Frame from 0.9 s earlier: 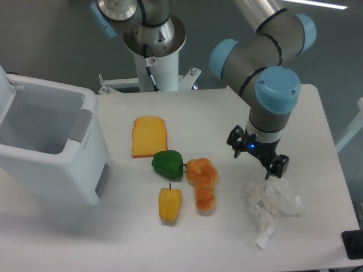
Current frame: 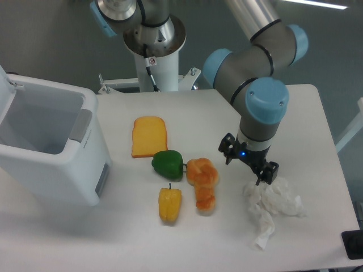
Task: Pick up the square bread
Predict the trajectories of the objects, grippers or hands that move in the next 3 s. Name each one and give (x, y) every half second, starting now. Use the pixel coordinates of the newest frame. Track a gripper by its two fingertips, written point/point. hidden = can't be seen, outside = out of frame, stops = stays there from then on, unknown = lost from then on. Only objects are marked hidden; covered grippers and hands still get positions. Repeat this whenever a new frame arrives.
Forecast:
elongated twisted bread: (205, 197) (205, 197) (205, 197) (206, 197) (212, 200) (226, 205) (246, 206)
gripper: (258, 181)/(230, 161) (238, 185)/(211, 167) (225, 184)/(200, 166) (217, 187)/(197, 174) (211, 184)/(207, 181) (223, 190)/(218, 187) (249, 192)/(243, 189)

